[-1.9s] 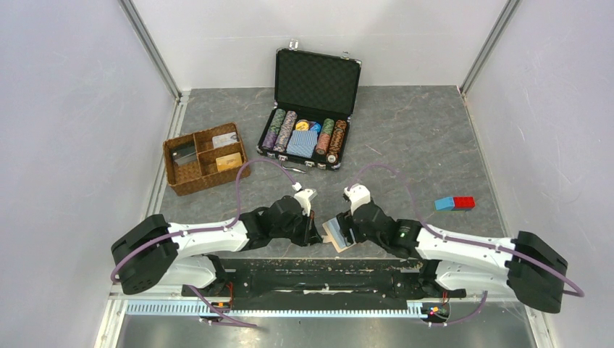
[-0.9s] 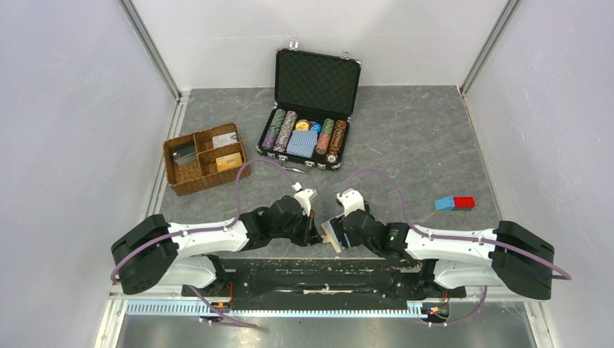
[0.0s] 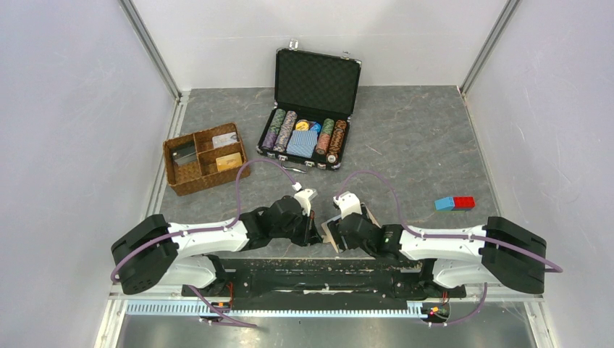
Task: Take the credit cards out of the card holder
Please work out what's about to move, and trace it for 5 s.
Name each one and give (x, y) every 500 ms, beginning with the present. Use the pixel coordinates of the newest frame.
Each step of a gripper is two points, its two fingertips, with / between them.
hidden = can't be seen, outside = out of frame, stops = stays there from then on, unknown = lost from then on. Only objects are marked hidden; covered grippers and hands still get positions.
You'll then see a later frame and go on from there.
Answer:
beige card holder: (350, 227) (351, 227) (351, 226) (351, 226) (350, 226) (345, 227) (341, 228) stops
robot's left gripper: (322, 240)/(322, 240) (322, 240)/(322, 240) (322, 239)/(322, 239) (322, 239)/(322, 239) (321, 239)/(321, 239) (317, 238)/(317, 238) (304, 234)/(304, 234) (302, 219)/(310, 221) (325, 222)/(331, 223) (332, 223)/(338, 224) (333, 225)/(338, 226)
robot's right gripper: (336, 236)/(354, 225) (338, 234)/(354, 225) (342, 231)/(359, 223) (345, 228)/(362, 220) (349, 225)/(367, 217) (355, 222)/(373, 215) (361, 217)/(376, 213) (355, 218)/(362, 215) (352, 219)/(356, 218) (354, 224)/(357, 223) (354, 224)/(356, 223)

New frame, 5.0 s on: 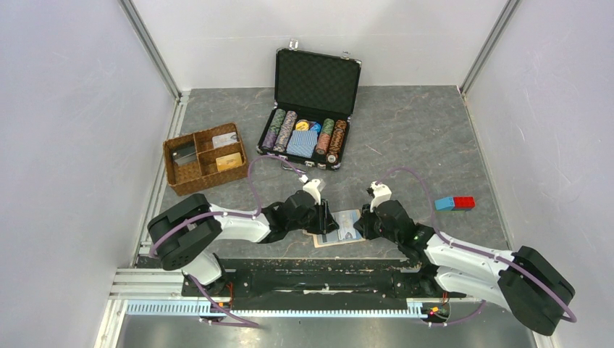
white credit card: (348, 226) (348, 226) (348, 226) (347, 226) (347, 226) (345, 226) (333, 224) (322, 213) (324, 211) (326, 221) (326, 232)
robot's left gripper: (333, 225)/(338, 226) (333, 225)/(338, 226) (333, 225)/(338, 226) (335, 226)/(340, 226) (337, 227)/(340, 227) (340, 226)/(340, 226) (326, 223)/(326, 223) (312, 213)/(312, 213) (319, 214)/(319, 214) (323, 215)/(323, 215) (307, 213)/(317, 218)
robot's right gripper: (354, 224)/(357, 224) (353, 222)/(356, 221) (351, 225)/(354, 225) (350, 226)/(352, 226) (350, 226)/(352, 226) (351, 226)/(353, 226) (351, 226)/(353, 225) (347, 221)/(354, 218) (334, 224)/(338, 218) (334, 226)/(334, 225) (335, 243)/(335, 243)

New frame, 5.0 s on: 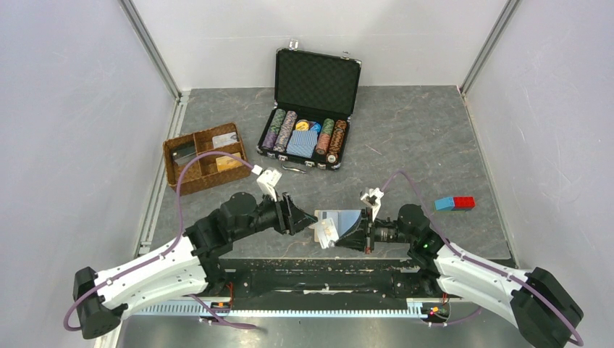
white credit card: (326, 233) (327, 245) (326, 245) (300, 213) (238, 160) (214, 151) (221, 156) (221, 155) (217, 139) (220, 135) (223, 137)
robot's left gripper: (307, 213)/(317, 217) (318, 230)/(323, 234) (324, 237)/(324, 237) (298, 199)/(298, 199) (228, 156)/(228, 156) (206, 151)/(206, 151) (212, 154)/(212, 154) (211, 155)/(211, 155) (207, 136)/(207, 136) (210, 133)/(210, 133) (213, 135)/(213, 135)
robot's right gripper: (335, 243)/(335, 243) (337, 255)/(337, 255) (338, 256)/(338, 255) (337, 234)/(348, 216) (342, 225)/(359, 210) (343, 223)/(361, 208) (343, 219)/(361, 203) (343, 216)/(362, 201) (343, 215)/(362, 200) (342, 211)/(362, 196) (341, 208)/(362, 193)

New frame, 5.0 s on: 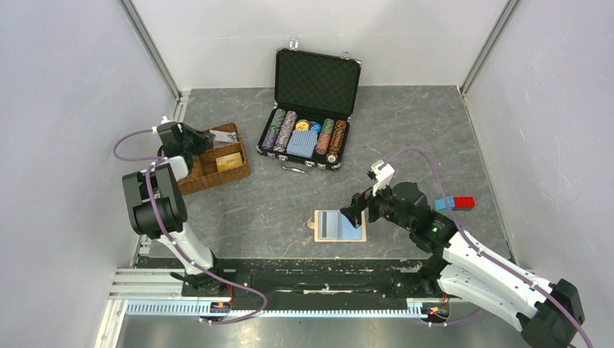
robot's left gripper: (213, 135)/(213, 135) (216, 134)/(217, 133) (215, 134)/(218, 128) (214, 135)/(219, 130) (214, 137)/(220, 130) (224, 133)/(231, 126) (277, 188)/(286, 186) (298, 223)/(308, 223) (308, 226)/(315, 226) (314, 224)/(314, 224) (314, 224)/(314, 224)
robot's right gripper: (341, 208)/(362, 193) (341, 206)/(362, 191) (341, 204)/(362, 190) (341, 204)/(363, 190) (342, 204)/(363, 190) (340, 208)/(360, 196) (341, 219)/(359, 211) (344, 222)/(361, 215) (345, 222)/(362, 216) (344, 223)/(359, 219) (326, 227)/(343, 220)

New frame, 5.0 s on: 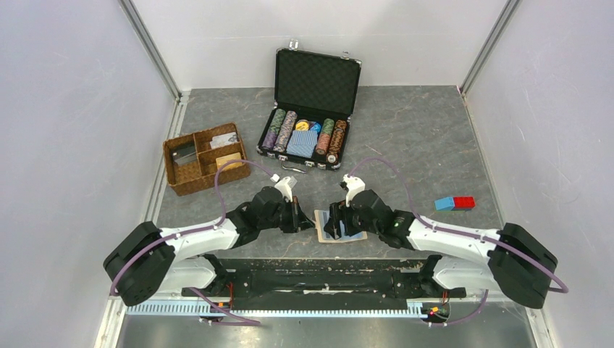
robot's right gripper: (325, 227)/(342, 220) (324, 232)/(338, 226) (331, 226)/(343, 221) (321, 233)/(336, 225) (320, 236)/(332, 229) (322, 237)/(334, 230) (325, 232)/(338, 225) (317, 240)/(331, 230) (319, 235)/(328, 228) (322, 232)/(332, 225) (327, 228)/(339, 221)

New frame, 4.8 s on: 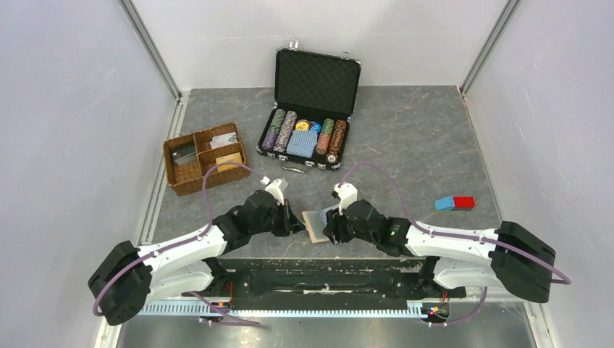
robot's left gripper: (304, 227)/(304, 227) (302, 229)/(302, 229) (301, 230)/(301, 230) (295, 228)/(297, 228) (301, 214)/(312, 214) (310, 210)/(321, 211) stops

